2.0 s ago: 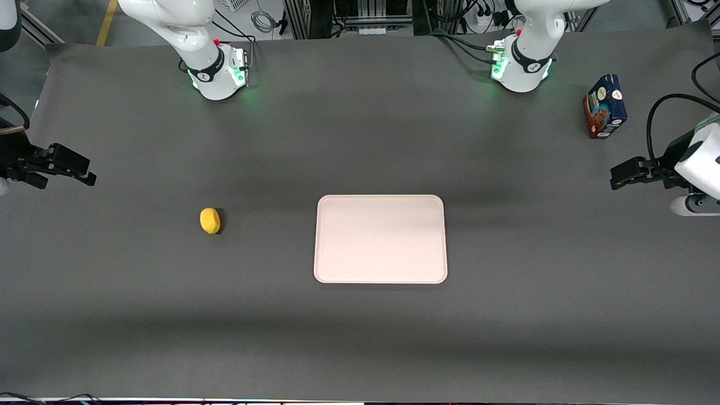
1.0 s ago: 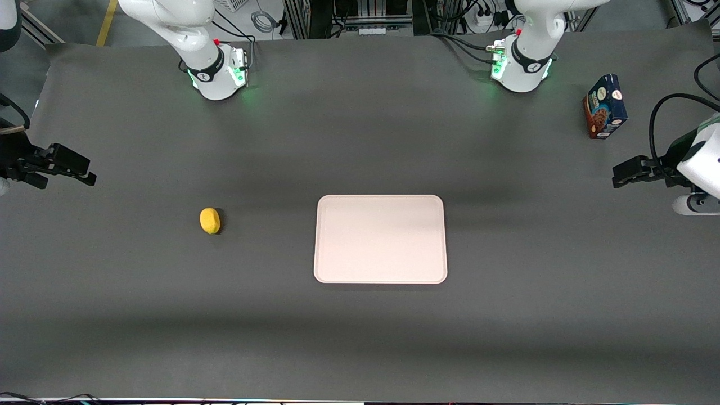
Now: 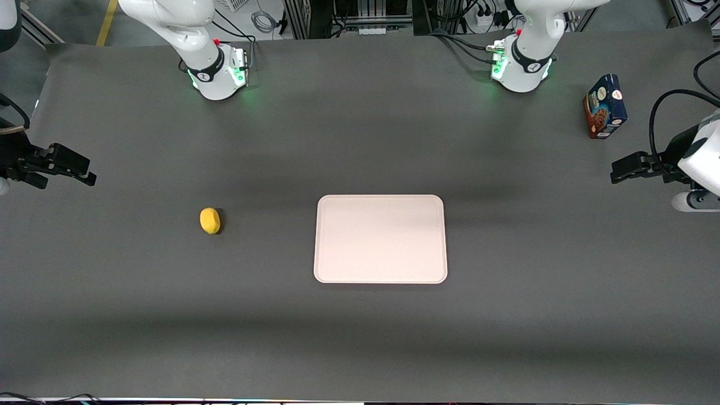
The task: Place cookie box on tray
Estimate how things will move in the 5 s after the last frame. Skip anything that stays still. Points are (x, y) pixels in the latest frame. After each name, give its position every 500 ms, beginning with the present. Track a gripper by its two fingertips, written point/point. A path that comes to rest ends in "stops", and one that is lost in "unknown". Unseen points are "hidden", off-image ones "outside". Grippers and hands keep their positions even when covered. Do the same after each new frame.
right gripper: (612, 180)/(613, 165) (626, 173)/(628, 160) (711, 140)/(711, 133) outside (664, 85)/(667, 71) (649, 93)/(652, 79) (646, 96)/(649, 82) (644, 97)/(647, 84) (627, 102)/(629, 90) (617, 95)/(617, 85) (613, 95)/(613, 86)

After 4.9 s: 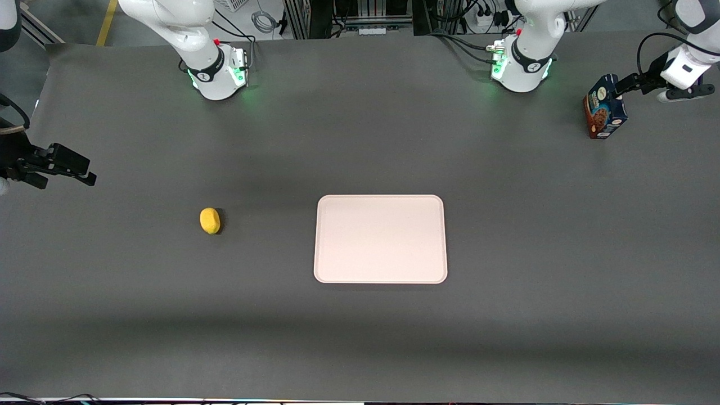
blue cookie box: (605, 107) (606, 107) (606, 107) (606, 107) (611, 112) (625, 119) (671, 109) (674, 104) (584, 111) (484, 134) (443, 170)
right gripper: (613, 94)/(613, 84) (611, 100)/(611, 91) (606, 98)/(606, 89) (603, 96)/(603, 88) (610, 101)/(609, 94) (623, 109)/(621, 102) outside outside (582, 87)/(576, 80) (482, 112)/(472, 108) (445, 156)/(433, 153)

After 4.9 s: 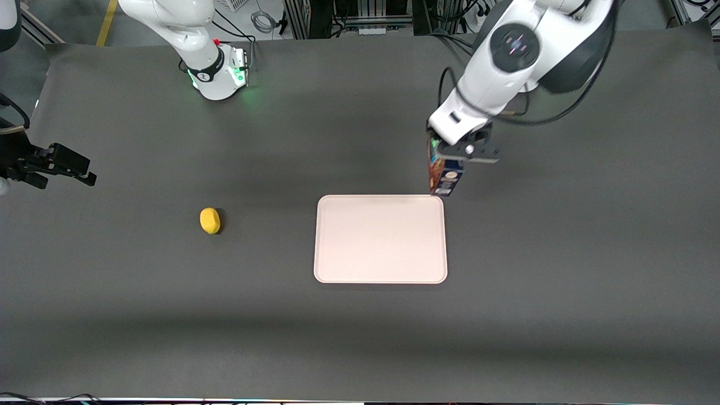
blue cookie box: (446, 163) (431, 202) (431, 225) (430, 232) stops
right gripper: (447, 147)/(435, 144) (436, 196)/(423, 195) (438, 222)/(423, 220) (437, 230)/(422, 229) (438, 237)/(422, 236) (444, 238)/(424, 237) (451, 215)/(445, 203) (560, 182)/(558, 166) (601, 159)/(598, 144) (612, 167)/(610, 152) (612, 175)/(611, 160)

